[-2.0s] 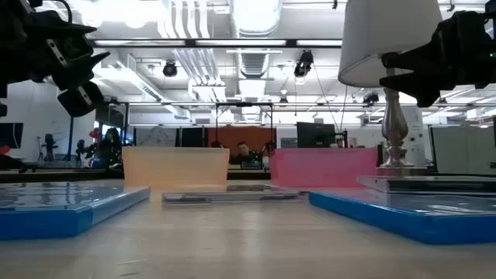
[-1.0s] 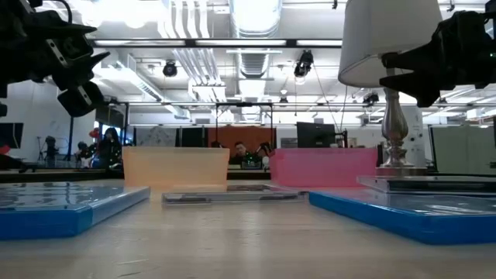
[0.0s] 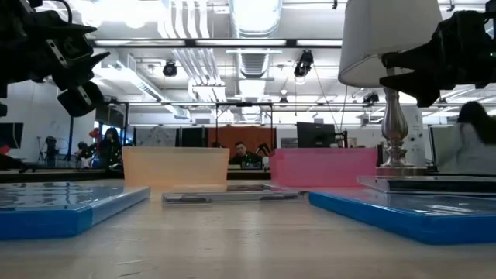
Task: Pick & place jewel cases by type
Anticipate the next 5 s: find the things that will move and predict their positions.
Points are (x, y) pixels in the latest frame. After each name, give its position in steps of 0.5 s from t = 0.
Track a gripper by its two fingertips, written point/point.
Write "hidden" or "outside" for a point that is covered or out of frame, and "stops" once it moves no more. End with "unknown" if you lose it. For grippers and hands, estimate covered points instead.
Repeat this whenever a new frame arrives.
clear CD jewel case with black tray: (437, 184) (437, 184) (437, 184) (437, 184) (437, 184) (437, 184) (437, 184) (437, 184) (438, 177) (439, 159) (432, 135)
robot's left gripper: (107, 64)/(98, 44) (107, 64)/(99, 44) (113, 66)/(106, 47) (133, 63)/(131, 47) (152, 19)/(149, 0) (201, 60)/(201, 41) (250, 97)/(255, 82) (303, 142)/(314, 130) (320, 185)/(335, 175) (325, 191)/(340, 181) (329, 171)/(344, 160)
robot's right gripper: (385, 63)/(379, 81) (379, 63)/(380, 95) (369, 82)/(377, 112) (436, 110)/(469, 127) (484, 129)/outside (490, 157)/outside (472, 177)/outside (458, 177)/outside (446, 179)/(486, 213) (443, 171)/(463, 191) (421, 135)/(428, 146)

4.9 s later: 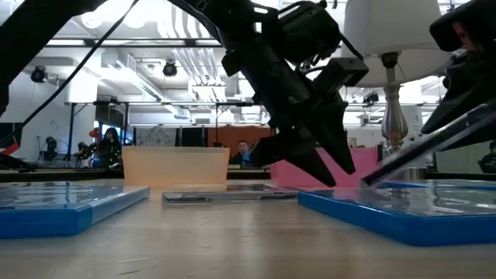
clear CD jewel case with black tray: (440, 144) (400, 101) (343, 87) (317, 128) (312, 154) (315, 164) (318, 174) (319, 180) stops
clear CD jewel case: (232, 194) (232, 194) (232, 194) (232, 194) (232, 194) (232, 194) (232, 194) (231, 189) (230, 177) (229, 158) (231, 146)
robot's left gripper: (330, 180)/(345, 170) (290, 74)/(301, 63) (239, 26)/(248, 17) (229, 31)/(239, 22) (199, 48)/(208, 37) (177, 75)/(185, 64) (138, 142)/(148, 133) (146, 186)/(158, 181) (151, 200)/(162, 196) (153, 200)/(162, 196) (164, 196)/(174, 192)
robot's right gripper: (422, 135)/(430, 148) (393, 89)/(394, 90) (342, 85)/(342, 85) (313, 126)/(314, 127) (308, 140)/(318, 146) (309, 100)/(328, 110) (299, 132)/(324, 150) (285, 180)/(316, 197) (258, 190)/(290, 214) (238, 100)/(258, 132) (222, 115)/(245, 149)

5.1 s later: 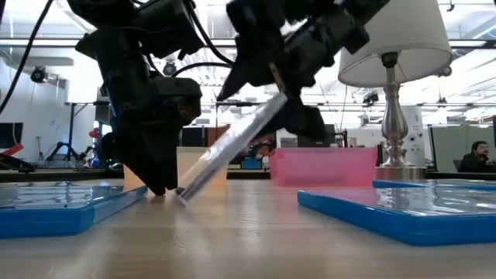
clear CD jewel case: (232, 149) (238, 143) (353, 84) (337, 106) (321, 127) (308, 147) (312, 160) (312, 160) (313, 162) (317, 171) (319, 175)
robot's left gripper: (164, 196)/(174, 192) (167, 173)/(177, 168) (184, 74)/(194, 63) (183, 42)/(192, 30) (176, 20)/(183, 7) (173, 11)/outside (173, 12)/(178, 0) (174, 19)/(180, 7) (176, 29)/(183, 16) (184, 43)/(192, 32) (174, 58)/(182, 45)
robot's right gripper: (224, 110)/(246, 143) (252, 124)/(253, 125) (358, 79)/(360, 80) (317, 110)/(318, 111) (303, 123)/(306, 127) (281, 118)/(296, 131) (284, 109)/(307, 121) (362, 119)/(362, 120) (345, 139)/(345, 139) (294, 120)/(294, 120) (348, 102)/(349, 104)

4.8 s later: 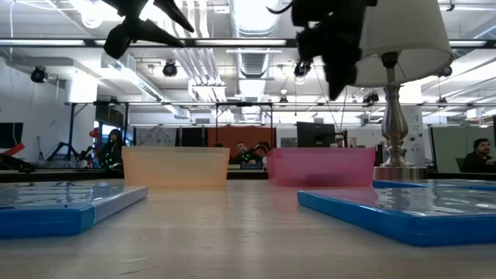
clear CD jewel case with dark cover: (37, 185) (37, 185) (37, 185) (37, 185) (37, 185) (49, 186) (57, 187) (59, 187) (59, 187) (71, 187) (95, 188)
robot's left gripper: (185, 44)/(193, 31) (82, 99)/(91, 89) (24, 134)/(34, 134) (45, 155)/(61, 155) (40, 179)/(62, 179) (59, 186)/(81, 185) (118, 151)/(136, 146) outside outside outside (53, 142)/(58, 141)
robot's right gripper: (334, 98)/(334, 98) (332, 101)/(339, 116) (268, 76)/(282, 103) (248, 73)/(264, 101) (240, 75)/(258, 100) (251, 84)/(268, 107) (228, 77)/(245, 106) (224, 97)/(239, 124) (224, 97)/(238, 123) (225, 102)/(240, 127) (207, 174)/(230, 195)

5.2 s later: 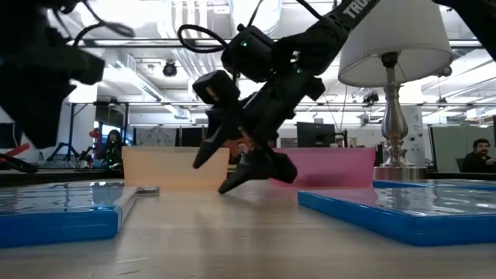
clear CD jewel case with dark cover: (95, 188) (95, 188) (90, 188) (86, 188) (82, 189) (81, 189) (81, 189) (73, 165) (65, 142) (107, 178) (124, 193)
blue Blu-ray case with pale spine: (51, 214) (51, 214) (51, 214) (46, 216) (41, 219) (39, 220) (39, 220) (37, 224) (36, 228) stops
robot's left gripper: (40, 148)/(49, 146) (40, 174)/(57, 169) (41, 184)/(59, 176) (20, 204)/(33, 198) (12, 157)/(23, 147) outside outside outside outside/(11, 209) (15, 211)/(31, 201) (24, 207)/(39, 196)
robot's right gripper: (196, 168)/(219, 190) (174, 170)/(196, 189) (131, 189)/(157, 210) (111, 97)/(129, 134) (144, 151)/(166, 173) (133, 155)/(154, 178) (124, 171)/(146, 193) (121, 162)/(139, 190) (114, 49)/(120, 90) (96, 35)/(105, 75) (181, 171)/(202, 184)

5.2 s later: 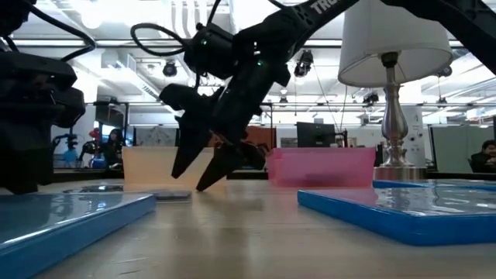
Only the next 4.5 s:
clear CD jewel case with dark cover: (124, 193) (110, 195) (93, 142) (93, 133) (119, 143) (170, 102) (240, 107) (314, 128) (310, 152) (319, 170)
robot's left gripper: (28, 205)/(43, 192) (34, 204)/(50, 191) (27, 214)/(42, 203) (35, 211)/(50, 200) (58, 197)/(72, 184) (55, 130)/(64, 110) (82, 105)/(91, 85) (100, 106)/(110, 88) (104, 106)/(115, 88) (103, 114)/(115, 97)
robot's right gripper: (179, 182)/(201, 193) (150, 171)/(172, 194) (114, 75)/(128, 106) (101, 83)/(120, 117) (120, 115)/(129, 128) (168, 79)/(168, 80) (287, 79)/(287, 80) (314, 116)/(314, 116) (307, 141)/(307, 141) (297, 124)/(299, 125)

